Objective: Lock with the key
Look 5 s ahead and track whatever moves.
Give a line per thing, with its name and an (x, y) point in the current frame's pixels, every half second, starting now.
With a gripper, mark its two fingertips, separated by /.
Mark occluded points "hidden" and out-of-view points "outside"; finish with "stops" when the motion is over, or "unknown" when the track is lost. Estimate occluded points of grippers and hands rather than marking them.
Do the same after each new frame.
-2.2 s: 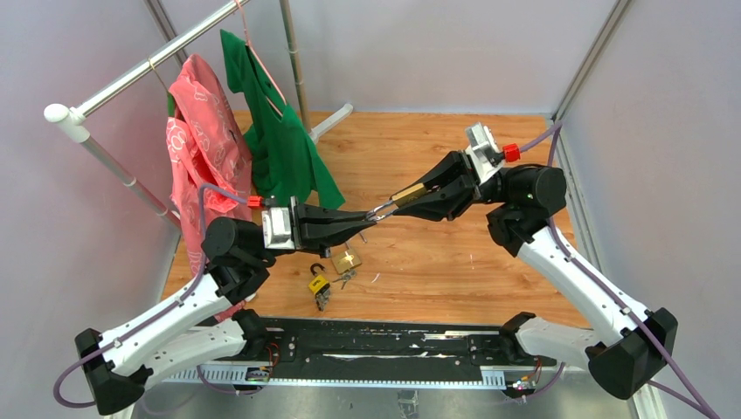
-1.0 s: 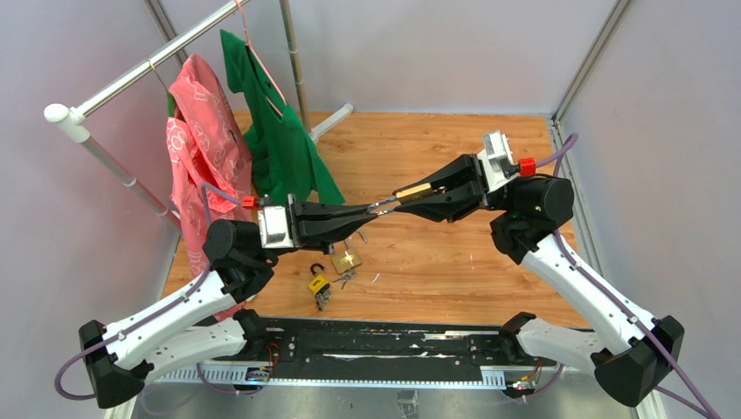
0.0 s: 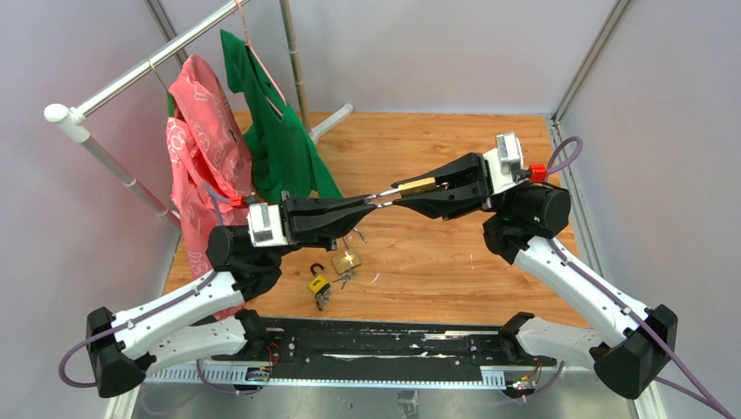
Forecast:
brass padlock: (403, 191) (407, 193) (409, 196) (412, 202) (413, 202) (424, 200) (429, 182) (421, 209) (400, 223) (390, 222) (388, 223)
robot's left gripper: (379, 204)/(379, 206) (384, 206)/(384, 208) (383, 205)/(384, 208) (389, 213)/(390, 215) (391, 215)/(391, 218) (401, 211)/(401, 214) (420, 187)/(421, 189) (425, 214)/(426, 216) (398, 233)/(398, 235) (386, 233)/(387, 235) (384, 234)/(385, 236)
robot's right gripper: (388, 192)/(387, 184) (392, 193)/(391, 184) (388, 196)/(387, 187) (389, 205)/(387, 196) (388, 205)/(386, 195) (393, 203)/(391, 192) (408, 186)/(409, 177) (414, 214)/(415, 207) (397, 230)/(397, 223) (387, 230)/(386, 223) (386, 232)/(386, 221)

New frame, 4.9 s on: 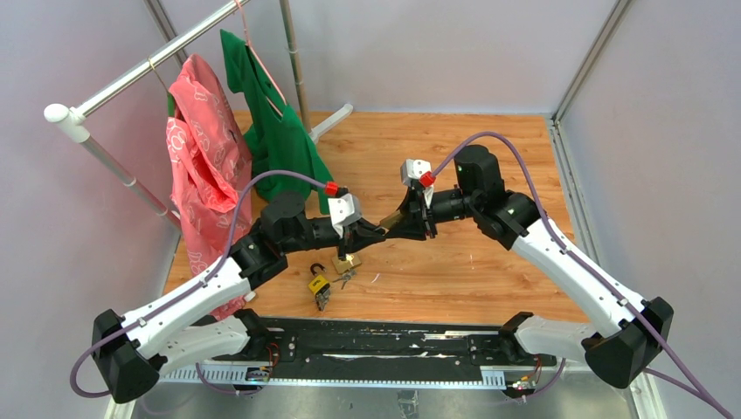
small silver keys: hidden hidden hidden (384, 244) hidden (381, 242) (413, 228) (479, 220) (486, 223) (492, 217) hidden
robot's left gripper: (385, 234)/(386, 236) (382, 233)/(382, 235) (377, 239)/(377, 241) (345, 215)/(345, 217) (336, 227)/(336, 230) (337, 228)/(337, 231) (330, 215)/(330, 218) (319, 212)/(319, 215) (326, 219)/(326, 221) (328, 222)/(329, 224) (332, 226)/(332, 228)
robot's right gripper: (386, 231)/(385, 224) (388, 236)/(391, 207) (413, 216)/(416, 185) (402, 243)/(408, 220) (380, 237)/(384, 208) (375, 237)/(375, 227) (393, 225)/(393, 225) (478, 208)/(478, 208) (485, 219)/(485, 219) (486, 206)/(502, 214) (438, 184)/(456, 169)

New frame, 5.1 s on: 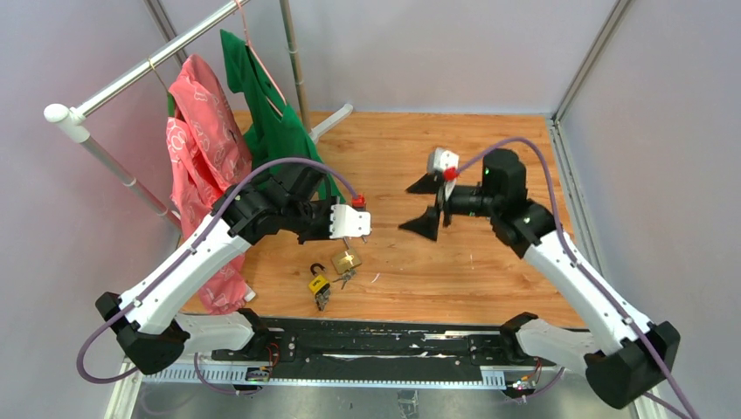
brass padlock: hidden hidden hidden (431, 206) (459, 212) (463, 209) (464, 212) (464, 212) (464, 212) (464, 212) hidden
silver keys on a ring: (345, 278) (345, 278) (345, 278) (345, 278) (345, 278) (345, 278) (345, 278) (345, 277) (348, 276) (352, 271) (362, 255)
robot's left gripper: (332, 227)/(332, 230) (333, 229)/(333, 231) (334, 228)/(334, 230) (324, 195)/(345, 229) (314, 234)/(342, 254) (315, 231)/(340, 254) (329, 240)/(339, 272) (331, 249)/(343, 276) (340, 254)/(347, 271) (339, 252)/(347, 267) (347, 239)/(357, 253)
robot's right gripper: (401, 219)/(409, 188) (361, 245)/(360, 220) (356, 228)/(357, 226) (433, 206)/(435, 206) (466, 208)/(467, 209) (465, 211)/(474, 220) (470, 189)/(491, 197) (464, 201)/(488, 204) (469, 202)/(494, 203) (433, 209)/(455, 203) (373, 232)/(387, 232)

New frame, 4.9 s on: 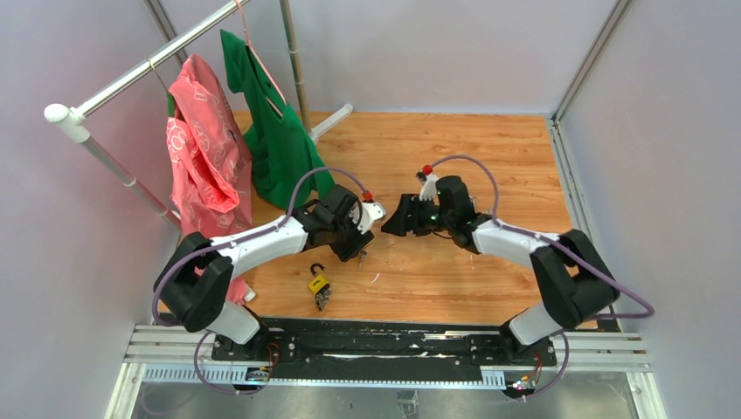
brass padlock with open shackle: hidden hidden hidden (375, 238) (377, 234) (378, 239) (377, 238) (373, 229) (372, 224) (373, 224) (376, 219)
silver keys on a ring: (361, 256) (363, 254) (364, 249) (384, 252) (399, 249) (403, 253) (402, 249) (390, 240) hidden (396, 242) hidden
robot's left gripper: (347, 239)/(356, 253) (348, 237)/(359, 251) (347, 231)/(358, 246) (347, 215)/(359, 243) (342, 207)/(341, 244) (352, 215)/(352, 235) (359, 230)/(359, 232) (360, 220)/(360, 221) (362, 213)/(363, 215) (361, 208)/(361, 210) (353, 208)/(357, 233)
robot's right gripper: (383, 228)/(399, 227) (358, 233)/(366, 235) (356, 232)/(357, 232) (372, 234)/(372, 234) (387, 231)/(387, 229) (385, 243)/(385, 242) (386, 239)/(386, 238) (386, 243)/(388, 211) (373, 233)/(376, 212) (366, 230)/(366, 227) (379, 230)/(379, 224)

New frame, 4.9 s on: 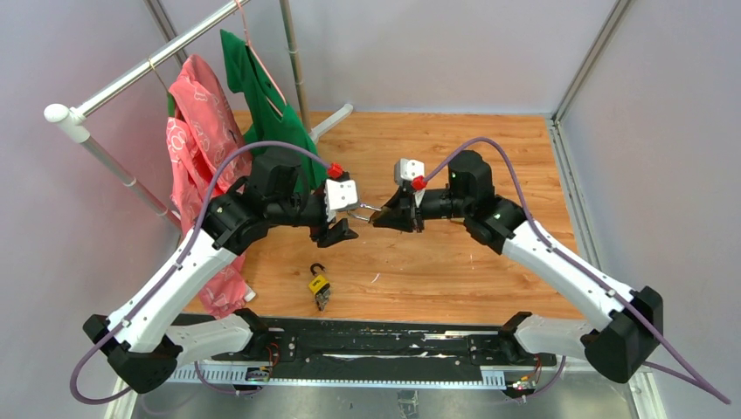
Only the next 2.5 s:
brass padlock with open shackle: (374, 215) (381, 227) (382, 228) (389, 214) (395, 208) (397, 208)
robot's left gripper: (354, 208)/(358, 234) (356, 213)/(359, 235) (366, 219)/(368, 238) (369, 227)/(369, 228) (375, 214)/(375, 216) (375, 215)/(375, 217)
robot's right gripper: (373, 221)/(373, 216) (389, 239)/(388, 233) (388, 235)/(387, 229) (384, 240)/(384, 211) (395, 232)/(397, 204) (391, 225)/(391, 205)

